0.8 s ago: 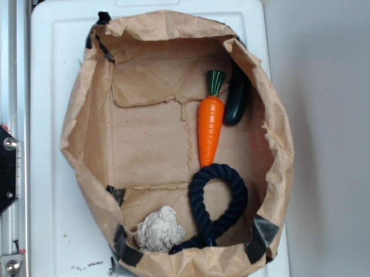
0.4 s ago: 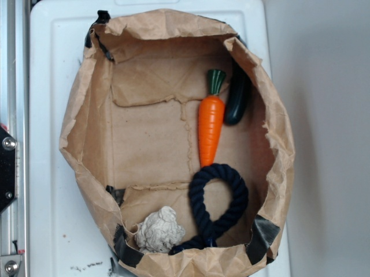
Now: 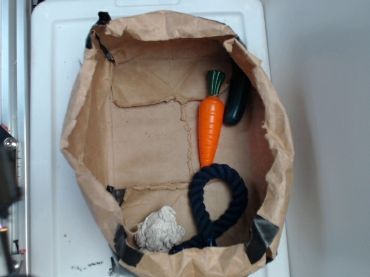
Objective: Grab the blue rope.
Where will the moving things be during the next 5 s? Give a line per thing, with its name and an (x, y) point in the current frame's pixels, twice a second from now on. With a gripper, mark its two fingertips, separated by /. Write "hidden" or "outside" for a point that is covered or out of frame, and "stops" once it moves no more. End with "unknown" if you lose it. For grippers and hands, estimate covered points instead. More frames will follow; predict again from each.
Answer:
crumpled paper ball: (160, 231) hidden hidden (160, 231) (160, 231) (160, 231) (160, 231) (160, 231) (162, 227) (164, 221) (164, 220)
black robot gripper: outside outside (153, 179)/(196, 237) (186, 111)/(228, 167) (185, 107)/(230, 162) (179, 113)/(225, 165) (177, 133)/(221, 180) (179, 154)/(220, 198) (186, 170)/(224, 210) (205, 177)/(234, 210) (215, 186)/(228, 201)

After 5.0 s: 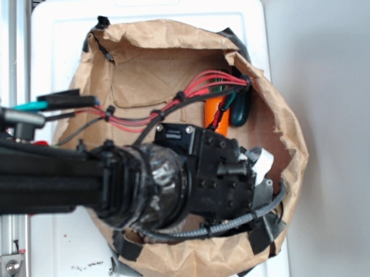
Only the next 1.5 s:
dark blue rope: (223, 207) (221, 202) (221, 188) (229, 151)
black robot gripper: (215, 186)/(228, 201) (214, 179)/(226, 194) (223, 149)/(236, 165) (234, 105)/(250, 122)

